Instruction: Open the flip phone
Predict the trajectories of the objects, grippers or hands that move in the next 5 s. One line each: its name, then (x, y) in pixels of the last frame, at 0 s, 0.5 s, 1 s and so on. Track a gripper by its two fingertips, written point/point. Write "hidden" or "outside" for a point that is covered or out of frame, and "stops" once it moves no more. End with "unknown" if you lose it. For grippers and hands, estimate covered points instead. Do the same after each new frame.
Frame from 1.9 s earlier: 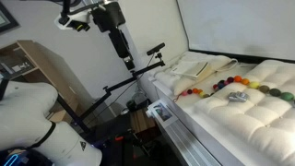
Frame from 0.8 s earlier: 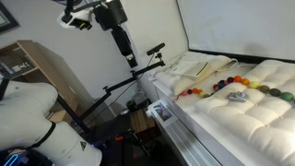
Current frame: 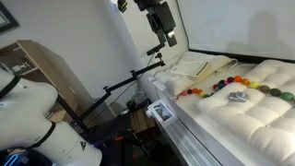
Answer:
silver flip phone: (238, 97) (238, 97) (238, 97) (238, 97) (238, 97) (238, 97) (238, 97) (238, 97) (240, 97) (245, 99) (251, 100)
gripper: (174, 45)/(164, 43) (203, 64)/(189, 57) (226, 75)/(209, 69) (228, 76)/(211, 70) (240, 97)/(221, 87) (263, 109)/(238, 98) (259, 98)/(230, 92) (261, 100)/(232, 94) (268, 106)/(238, 99) (280, 104)/(247, 97) (291, 111)/(256, 102)

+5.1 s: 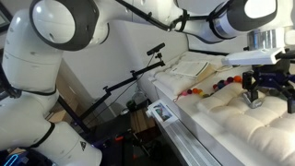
silver flip phone: (252, 100) (256, 101) (263, 103) (267, 107) (277, 109) (286, 104) (286, 109) (274, 117) (262, 125) (260, 127) (264, 126)
gripper: (292, 113)/(257, 104) (290, 114)/(263, 106) (279, 112)/(273, 110) (275, 113)/(275, 112) (293, 118)/(292, 118) outside outside (267, 123)/(267, 123) (263, 134)/(263, 134) (261, 126)/(261, 126) (265, 126)/(265, 126)

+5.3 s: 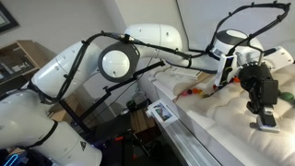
silver flip phone: (265, 125) (260, 121) (263, 117) (268, 104) (273, 91) (274, 84) (268, 89) (263, 87) (258, 83) (259, 82) (261, 84)
gripper: (270, 127)/(270, 128) (263, 122)/(263, 122) (268, 116)/(268, 117) (284, 99)/(284, 99) (292, 79)/(291, 79) (291, 81)/(290, 82) (284, 89)/(283, 89) (269, 79)/(269, 80) (265, 76)/(265, 76) (273, 88)/(272, 88) (272, 85)/(271, 86)

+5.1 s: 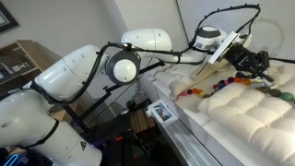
silver flip phone: (262, 84) (263, 71) (260, 63) (263, 66) (266, 68) (269, 70) (272, 71) (274, 74) (276, 77) (279, 81) (282, 85)
gripper: (272, 82)/(272, 82) (277, 64)/(276, 65) (271, 57)/(271, 57) (273, 57)/(273, 57) (275, 62)/(274, 63) (282, 66)/(281, 66) (284, 66)/(283, 66) (286, 72)/(286, 72) (285, 72)/(285, 73) (288, 71)/(288, 72) outside

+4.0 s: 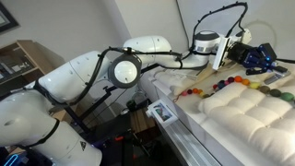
silver flip phone: (276, 77) (279, 81) (282, 85) (283, 85) (281, 82) (282, 78) (282, 77) (280, 79) (277, 82) (274, 85) (271, 84)
gripper: (285, 72)/(285, 73) (288, 71)/(288, 72) outside outside outside/(293, 79) (293, 72)/(293, 73) outside (293, 74)/(293, 75) (290, 75)/(290, 76) (287, 78)/(287, 78) (279, 82)/(279, 83)

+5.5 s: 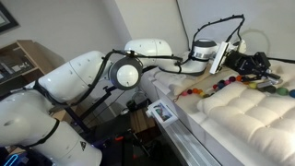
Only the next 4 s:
silver flip phone: (268, 83) (260, 78) (251, 72) (240, 68) (236, 67) (239, 69) stops
gripper: (278, 79)/(278, 80) (270, 73)/(270, 74) (261, 70)/(260, 71) (249, 66)/(248, 66) (239, 59)/(239, 59) (238, 59)/(237, 59) (256, 54)/(245, 61) (262, 58)/(243, 70) (261, 60)/(242, 72)

